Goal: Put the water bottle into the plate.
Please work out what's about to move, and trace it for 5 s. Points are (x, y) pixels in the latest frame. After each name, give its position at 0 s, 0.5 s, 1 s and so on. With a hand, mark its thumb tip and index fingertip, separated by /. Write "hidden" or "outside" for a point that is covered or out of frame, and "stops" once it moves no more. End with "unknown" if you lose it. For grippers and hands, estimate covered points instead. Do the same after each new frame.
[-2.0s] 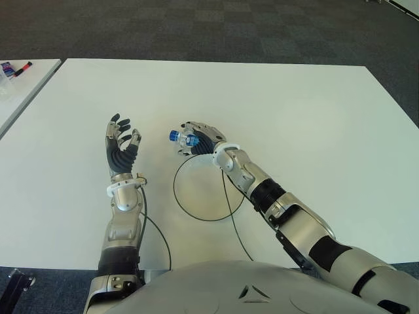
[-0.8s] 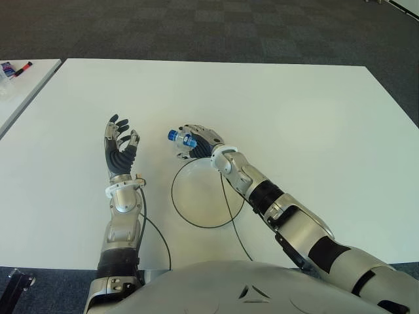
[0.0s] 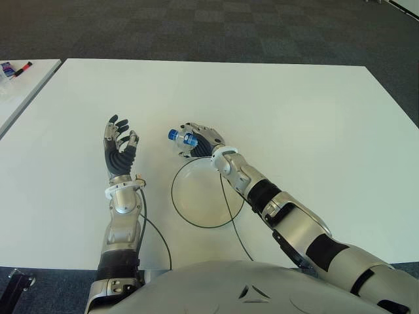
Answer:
clear water bottle with blue cap: (187, 141) (187, 141) (187, 141) (185, 142) (183, 143) (182, 144) (181, 145) (181, 147) (181, 150) (182, 152) (183, 154)
left robot hand: (132, 131)/(117, 116) (131, 131)/(116, 115) (130, 132)/(116, 116) (128, 132)/(115, 116) (126, 133)/(114, 116) (125, 133)/(114, 117) (123, 134)/(113, 117) stops
right robot hand: (179, 154)/(181, 126) (179, 154)/(180, 126) (179, 154)/(180, 126) (178, 155)/(179, 127) (177, 156)/(178, 129) (176, 157)/(176, 130) (175, 158)/(175, 131) (174, 159)/(174, 133) (175, 161)/(176, 137) (174, 165)/(175, 139) (172, 168)/(173, 142)

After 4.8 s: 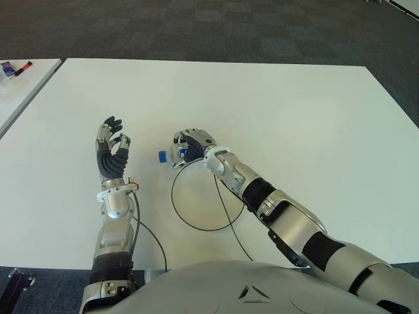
right robot hand: (173, 167)/(175, 141) (170, 168)/(170, 143) (169, 167)/(169, 143) (167, 165)/(168, 141) (168, 165)/(167, 139) (169, 165)/(166, 138) (169, 165)/(166, 136) (171, 166)/(166, 133) (172, 165)/(166, 132) (173, 166)/(164, 132) (179, 150)/(173, 117)

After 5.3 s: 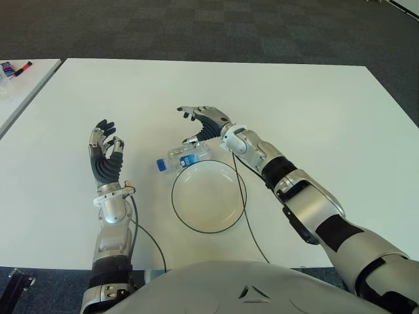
left robot hand: (115, 137)/(106, 120) (115, 137)/(107, 119) (116, 137)/(108, 120) (116, 137)/(108, 120) (117, 137)/(109, 119) (121, 136)/(112, 119) (122, 134)/(113, 118) (124, 134)/(115, 118) stops
right robot hand: (183, 142)/(177, 109) (191, 139)/(187, 107) (191, 139)/(187, 107) (191, 140)/(187, 108) (192, 143)/(187, 112) (192, 146)/(187, 115) (197, 152)/(191, 119) (198, 151)/(194, 117) stops

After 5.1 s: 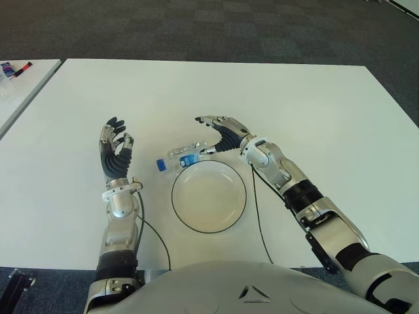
left robot hand: (126, 133)/(116, 118) (128, 132)/(119, 115) (130, 130)/(122, 113) (132, 128)/(124, 111) (134, 126)/(125, 109) (135, 125)/(126, 108) (134, 124)/(126, 108) (128, 129)/(119, 113) (119, 137)/(107, 123) (110, 147)/(96, 134) (109, 149)/(92, 136)
right robot hand: (200, 152)/(195, 119) (198, 154)/(192, 120) (196, 156)/(189, 122) (194, 159)/(185, 125) (192, 164)/(182, 130) (191, 167)/(181, 134) (192, 167)/(183, 134) (193, 168)/(185, 135) (196, 169)/(187, 137) (200, 170)/(190, 139) (201, 170)/(191, 139)

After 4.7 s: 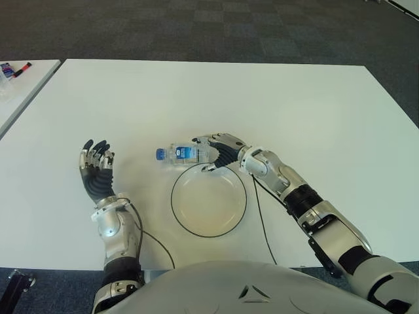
left robot hand: (107, 152)/(92, 140) (111, 147)/(92, 134) (115, 147)/(95, 135) (118, 147)/(100, 135) (121, 147)/(105, 135) (123, 149)/(110, 135) (124, 148)/(111, 135) (127, 146)/(113, 133) stops
right robot hand: (202, 170)/(192, 139) (201, 169)/(191, 139) (199, 169)/(189, 139) (196, 167)/(186, 138) (192, 165)/(182, 136) (187, 165)/(178, 134) (185, 165)/(175, 133) (185, 163)/(175, 133) (185, 163)/(176, 132) (185, 162)/(176, 131) (188, 162)/(179, 131)

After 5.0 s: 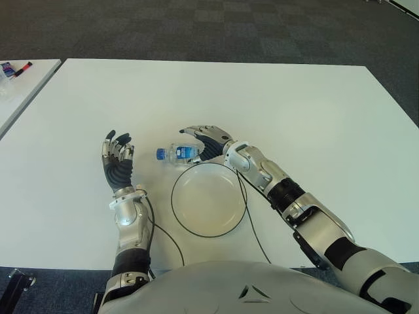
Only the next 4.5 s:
left robot hand: (128, 145)/(115, 131) (127, 144)/(113, 131) (125, 143)/(112, 129) (125, 142)/(112, 128) (124, 141)/(111, 127) (127, 140)/(114, 125) (128, 138)/(116, 123) (128, 136)/(115, 121) stops

